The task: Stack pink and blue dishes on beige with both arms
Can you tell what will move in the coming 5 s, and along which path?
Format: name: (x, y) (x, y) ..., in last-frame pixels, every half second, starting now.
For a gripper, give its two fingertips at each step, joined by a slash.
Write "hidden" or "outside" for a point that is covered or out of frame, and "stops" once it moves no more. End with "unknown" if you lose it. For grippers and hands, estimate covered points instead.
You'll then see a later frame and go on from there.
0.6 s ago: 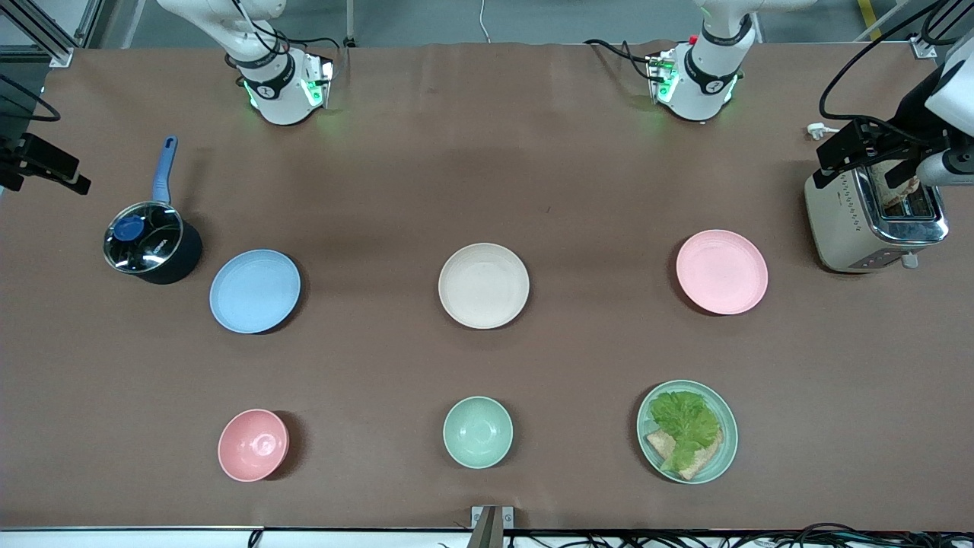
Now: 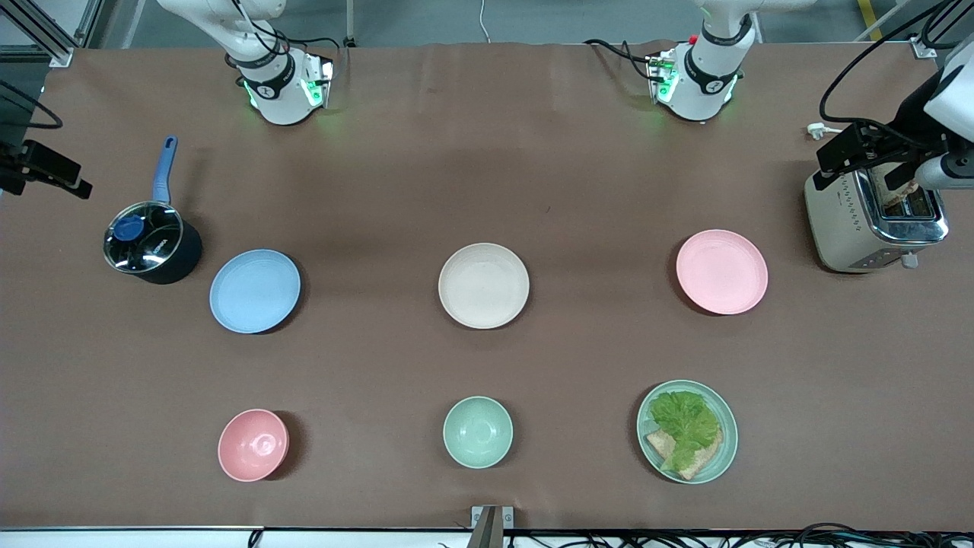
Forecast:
pink plate: (721, 271) (721, 271) (721, 271) (721, 271) (721, 271) (718, 273) (682, 275) (594, 273) (506, 276) (485, 284) (484, 284)
blue plate: (254, 291) (254, 291) (254, 291) (254, 291) (254, 291) (257, 289) (239, 288) (224, 288) (246, 285) (300, 280) (363, 278)
robot's left gripper: (818, 185)/(884, 185) (831, 219)/(891, 217) (799, 268)/(843, 274) (761, 288)/(799, 297) (744, 290)/(775, 299) (746, 286)/(755, 289) (753, 286)/(755, 287) (638, 276)/(640, 277) (528, 283)/(530, 283) (523, 288)/(528, 289) (536, 292)/(564, 296)
robot's right gripper: (25, 189)/(87, 193) (55, 213)/(104, 214) (135, 269)/(172, 265) (191, 290)/(219, 284) (207, 287)/(227, 283) (219, 286)/(227, 284) (210, 284)/(211, 284) (175, 276)/(177, 276) (203, 269)/(206, 270) (248, 266)/(250, 267) (314, 261)/(316, 261)

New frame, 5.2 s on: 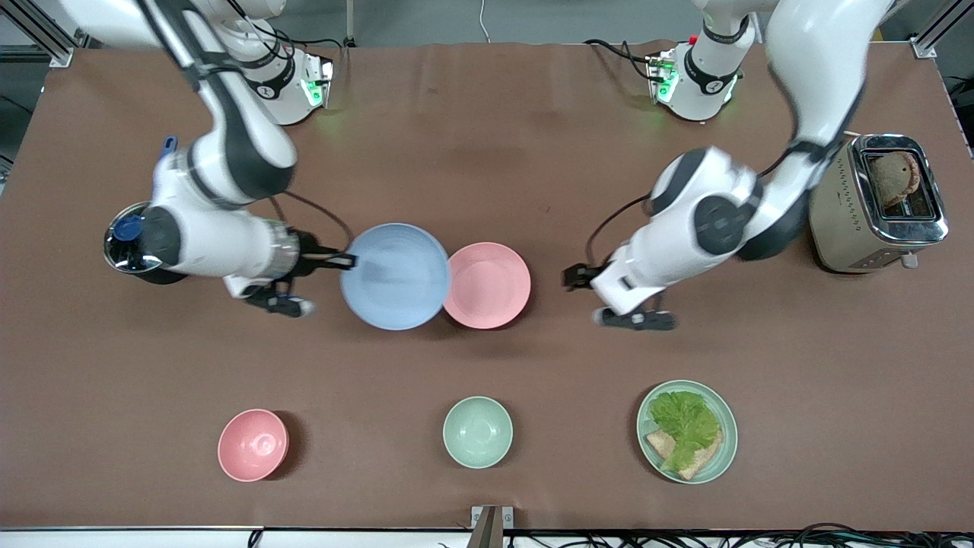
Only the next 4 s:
blue plate: (396, 276) (475, 267) (494, 272) (492, 272) (482, 280) stops
robot's left gripper: (571, 286)/(614, 290) (729, 265)/(786, 265) (837, 182)/(904, 180) (853, 165)/(922, 162) (849, 182)/(916, 179) stops
robot's right gripper: (351, 260)/(354, 261) (434, 252)/(436, 253) (455, 258)/(457, 259) (453, 258)/(455, 258) (441, 262)/(449, 263) (395, 263)/(430, 267) (198, 245)/(250, 257) (42, 201)/(102, 215) (29, 186)/(91, 200)

